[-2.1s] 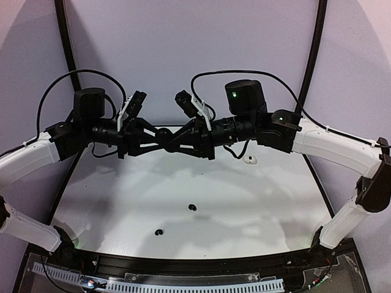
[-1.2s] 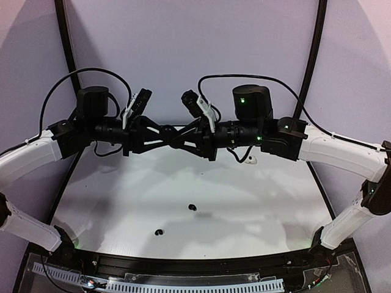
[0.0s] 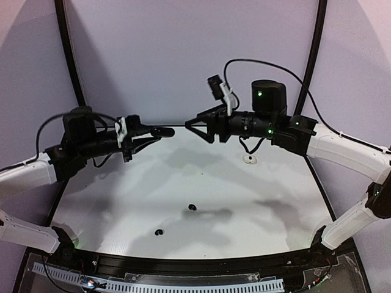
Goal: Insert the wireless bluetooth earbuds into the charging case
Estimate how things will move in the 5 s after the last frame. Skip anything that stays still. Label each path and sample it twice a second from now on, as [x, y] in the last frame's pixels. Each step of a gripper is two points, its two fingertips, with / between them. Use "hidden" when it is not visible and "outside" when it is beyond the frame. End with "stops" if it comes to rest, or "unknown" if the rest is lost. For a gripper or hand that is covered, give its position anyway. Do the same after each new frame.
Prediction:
black charging case: [162, 132] [156, 133] [155, 133] [155, 134] [158, 136] [171, 145] [172, 149] [166, 134] [161, 119] [159, 113] [156, 106]
left gripper: [161, 128]/[162, 138] [152, 127]/[151, 139] [151, 127]/[149, 139] [150, 127]/[152, 142] [152, 129]/[157, 151] [167, 135]/[167, 165] [171, 141]/[171, 160] [165, 130]/[165, 143] [158, 119]/[158, 125] [157, 113]/[158, 118] [156, 106]/[157, 111]
right gripper: [185, 126]/[186, 122] [168, 121]/[168, 117] [157, 126]/[159, 122] [155, 131]/[158, 127] [158, 134]/[161, 129] [171, 145]/[172, 138] [171, 151]/[173, 143] [176, 144]/[181, 131] [181, 138]/[189, 120] [169, 128]/[176, 115] [157, 119]/[163, 110]

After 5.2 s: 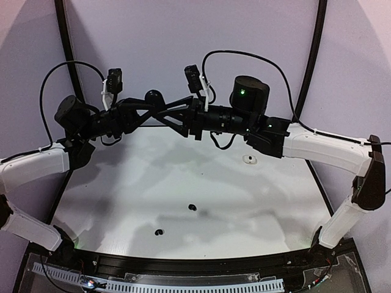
black charging case: [156, 104] [161, 112] [164, 122] [165, 136] [164, 137] [164, 137] [165, 137] [165, 138] [165, 140] [164, 141] [164, 144]
left gripper: [155, 104]/[157, 109] [158, 112]/[161, 127] [159, 122]/[161, 142] [159, 132]/[160, 147] [159, 133]/[160, 145] [159, 133]/[160, 144] [159, 133]/[161, 144] [159, 134]/[160, 146] [158, 136]/[159, 148] [156, 139]/[158, 151] [156, 143]/[159, 154]
right gripper: [153, 115]/[159, 108] [161, 124]/[165, 116] [168, 133]/[170, 125] [170, 146]/[172, 137] [169, 147]/[171, 138] [169, 147]/[171, 138] [167, 153]/[172, 135] [164, 149]/[170, 129] [164, 143]/[171, 125] [167, 138]/[173, 122] [168, 133]/[175, 118]

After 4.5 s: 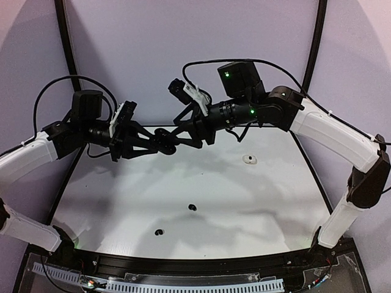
black charging case: [164, 142] [163, 144] [155, 145] [141, 153] [137, 158] [137, 160] stops
left gripper: [156, 139]/[158, 151] [156, 143]/[159, 154] [149, 146]/[152, 155] [137, 156]/[140, 163] [134, 162]/[137, 168] [134, 164]/[138, 170] stops
right gripper: [167, 138]/[173, 121] [169, 132]/[175, 118] [191, 124]/[193, 118] [199, 168]/[200, 165] [195, 193]/[196, 190] [193, 200]/[194, 197] [193, 204]/[194, 200] [190, 209]/[191, 204] [188, 213]/[189, 208] stops

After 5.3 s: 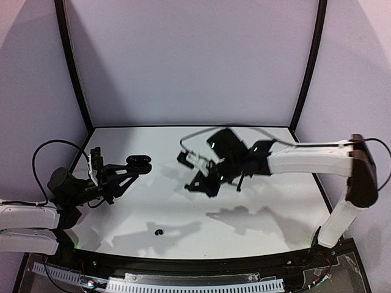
black charging case: [139, 164] [143, 171] [147, 177] [147, 177] [147, 176] [146, 173] [145, 169] stops
black earbud: [188, 187] [169, 181] [152, 175] [150, 178] [150, 177] [148, 175] [149, 172] stops
left gripper: [136, 168]/[139, 175] [139, 173]/[142, 181] [142, 178]/[144, 187] [142, 178]/[144, 187] [142, 176]/[145, 186] [142, 173]/[144, 183] [141, 170]/[144, 179] stops
right gripper: [188, 190]/[188, 186] [169, 183]/[170, 178] [153, 177]/[154, 173] [151, 181]/[152, 176] [151, 181]/[151, 176] [150, 179]/[150, 174] [150, 176]/[151, 170] [151, 171]/[151, 164] [148, 168]/[149, 164] stops

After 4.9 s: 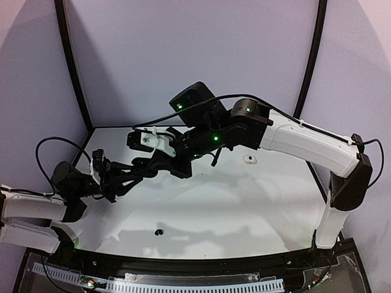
black charging case: [145, 167] [144, 167] [143, 165] [142, 163] [141, 161] [139, 161] [139, 162] [144, 160] [147, 161] stops
left gripper: [140, 168]/[143, 178] [140, 168]/[143, 178] [139, 166]/[142, 176] [138, 163]/[142, 171] [137, 161]/[140, 168] [135, 160]/[139, 168] [135, 161]/[138, 169] [137, 160]/[141, 174] [140, 159]/[145, 173] stops
right gripper: [148, 169]/[149, 165] [147, 170]/[148, 165] [145, 172]/[146, 165] [143, 156]/[147, 138] [141, 151]/[148, 126] [139, 167]/[147, 139] [139, 168]/[143, 156] [143, 166]/[146, 157] [145, 167]/[149, 157] stops

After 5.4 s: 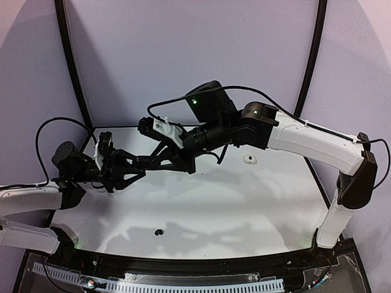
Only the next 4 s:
black charging case: [147, 162] [147, 162] [148, 166] [149, 166] [149, 172] [151, 168] stops
left gripper: [141, 160]/[146, 174] [141, 160]/[147, 171] [141, 163]/[146, 174] [142, 163]/[147, 175] [143, 168]/[147, 181] stops
right gripper: [145, 169]/[148, 159] [145, 169]/[148, 158] [146, 172]/[150, 153] [149, 167]/[154, 149] [154, 149]/[160, 133] [142, 174]/[150, 142] [145, 172]/[154, 142] [146, 170]/[156, 141] [150, 159]/[162, 133]

